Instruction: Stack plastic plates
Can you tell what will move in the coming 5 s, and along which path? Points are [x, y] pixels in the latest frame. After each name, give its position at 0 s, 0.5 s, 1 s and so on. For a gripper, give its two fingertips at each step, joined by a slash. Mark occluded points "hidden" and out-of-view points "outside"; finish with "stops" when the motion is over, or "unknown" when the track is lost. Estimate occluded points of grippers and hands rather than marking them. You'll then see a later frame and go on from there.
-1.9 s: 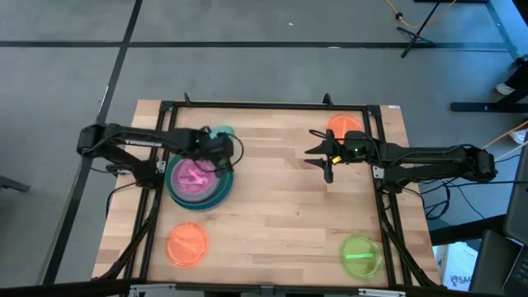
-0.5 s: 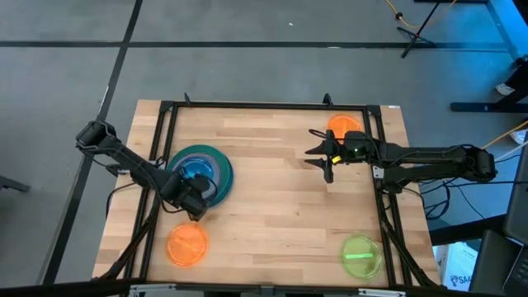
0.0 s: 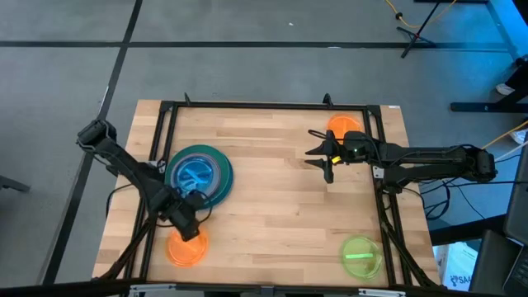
translucent orange plate: [187, 244] [187, 244] [188, 247] [188, 248] [197, 234] [202, 216] [200, 200] [197, 184] [195, 180] stops
robot's left gripper: [190, 215]/[192, 222] [176, 224]/[178, 229] [178, 228]/[181, 233] [180, 230]/[180, 230] [189, 224]/[189, 224] [189, 173]/[189, 173] [175, 153]/[175, 153] [180, 160]/[182, 163] [208, 147]/[211, 153] [230, 165]/[231, 171] [231, 172]/[231, 179]
robot's right gripper: [305, 161]/[306, 154] [305, 161]/[306, 154] [305, 161]/[306, 154] [305, 161]/[306, 154] [305, 161]/[306, 154] [305, 159]/[306, 152] [305, 159]/[306, 152] [306, 154]/[308, 148] [311, 148]/[314, 142] [320, 137]/[324, 132] [324, 135]/[329, 131]

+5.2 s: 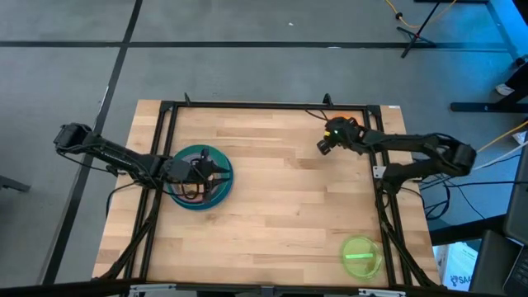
translucent orange plate: [344, 129] [337, 127] [330, 125] [309, 133] [293, 154] [276, 176] [274, 180] [275, 181] [275, 180] [273, 181] [253, 181]
robot's left gripper: [231, 172]/[231, 179] [230, 171]/[231, 178] [230, 172]/[231, 178] [231, 171]/[231, 178] [230, 169]/[231, 180] [237, 178]/[237, 189] [255, 189]/[253, 199] [267, 194]/[264, 204] [266, 189]/[264, 195] [266, 196]/[266, 196] [255, 199]/[255, 199]
robot's right gripper: [325, 134]/[331, 131] [328, 135]/[333, 131] [325, 134]/[326, 134] [303, 144]/[303, 144] [285, 179]/[285, 179] [280, 198]/[280, 195] [279, 203]/[277, 194] [285, 210]/[282, 200] [283, 207]/[280, 197] [281, 208]/[279, 197] [289, 222]/[286, 210]

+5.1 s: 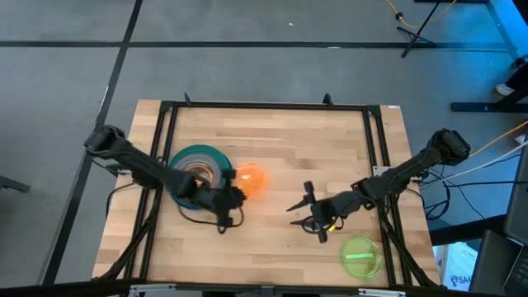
translucent orange plate: [248, 181] [196, 177] stops
translucent green plate: [361, 257] [361, 257] [361, 257] [361, 257] [361, 257] [358, 260] [336, 247] [296, 218] [284, 211] [285, 211] [270, 205]
robot's left gripper: [248, 198]/[248, 198] [202, 192]/[202, 193] [195, 191]/[196, 197] [214, 205]/[214, 213] [220, 211]/[220, 219] [220, 210]/[220, 218] [221, 208]/[221, 216] [231, 208]/[230, 216] [251, 214]/[249, 222] [266, 218]/[263, 225] [271, 221]/[268, 226]
robot's right gripper: [290, 222]/[287, 211] [291, 220]/[290, 208] [295, 218]/[294, 207] [329, 239]/[331, 231] [355, 244]/[358, 235] [357, 242]/[359, 234] [347, 236]/[347, 235] [308, 203]/[308, 203] [297, 196]/[298, 194] [294, 197]/[298, 189] [293, 196]/[297, 187]

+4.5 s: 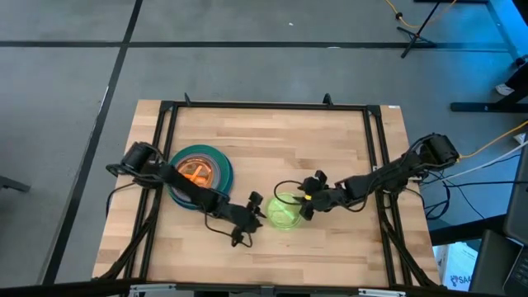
translucent green plate: [285, 211] [270, 205] [256, 199] [228, 187] [196, 174] stops
robot's left gripper: [266, 218]/[263, 225] [271, 221]/[268, 226] [263, 223]/[263, 223] [228, 206]/[228, 207] [196, 188]/[196, 188] [195, 188]/[195, 194] [216, 187]/[216, 193] [225, 176]/[225, 176] [219, 162]/[219, 162] [211, 162]/[211, 162] [209, 168]/[209, 168]
robot's right gripper: [294, 197]/[298, 189] [293, 196]/[297, 187] [297, 199]/[301, 190] [300, 198]/[304, 189] [297, 190]/[302, 182] [295, 189]/[301, 181] [293, 178]/[296, 171] [313, 168]/[313, 168] [328, 169]/[328, 169] [332, 174]/[332, 174] [332, 178]/[332, 178]

